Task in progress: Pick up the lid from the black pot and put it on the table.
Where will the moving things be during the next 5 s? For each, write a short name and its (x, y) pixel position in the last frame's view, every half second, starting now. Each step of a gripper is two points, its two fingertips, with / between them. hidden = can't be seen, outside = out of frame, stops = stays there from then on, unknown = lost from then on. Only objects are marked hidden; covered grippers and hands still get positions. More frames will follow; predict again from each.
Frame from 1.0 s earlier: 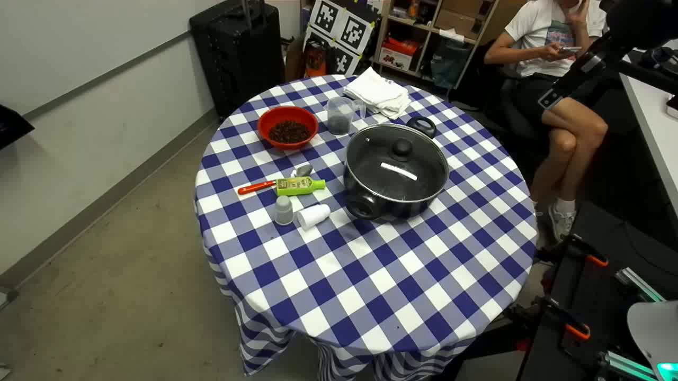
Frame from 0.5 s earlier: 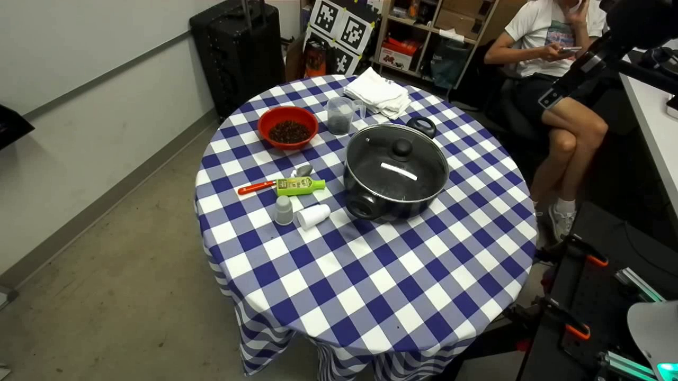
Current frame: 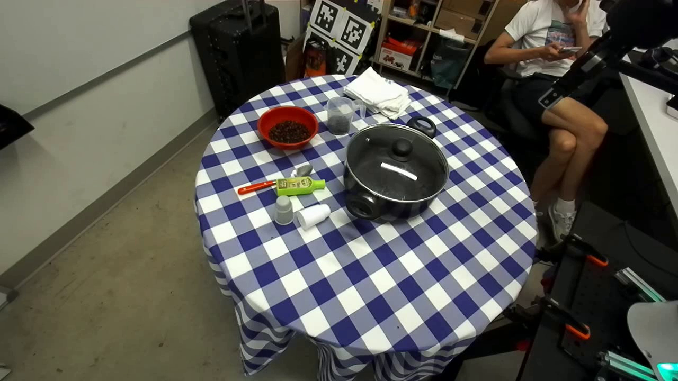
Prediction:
glass lid with black knob: (397, 162) (397, 162) (397, 162) (397, 162) (397, 162) (397, 162) (397, 162) (397, 162) (397, 162) (397, 162) (431, 156)
gripper: (573, 76)/(544, 101) (548, 80)/(522, 107) (472, 100)/(454, 127) (417, 112)/(405, 140) (407, 121)/(397, 146) (410, 127)/(401, 152) (409, 129)/(400, 153) (408, 132)/(399, 155) (405, 137)/(397, 156) (403, 143)/(398, 155) (415, 129)/(410, 141)

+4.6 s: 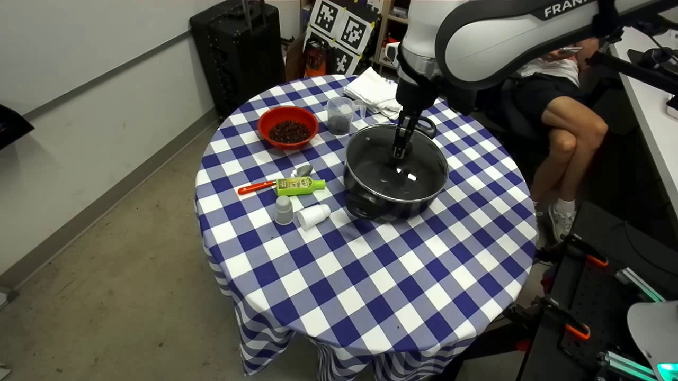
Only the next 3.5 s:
glass lid with black knob: (397, 162) (439, 155) (481, 148) (515, 157) (515, 169) (504, 174) (496, 179) (489, 184)
gripper: (403, 143)/(398, 155) (425, 120)/(419, 132) (492, 108)/(483, 118) (529, 143)/(515, 149) (532, 156)/(516, 157) (511, 169)/(496, 166) (498, 176)/(483, 173) (496, 176)/(479, 174)

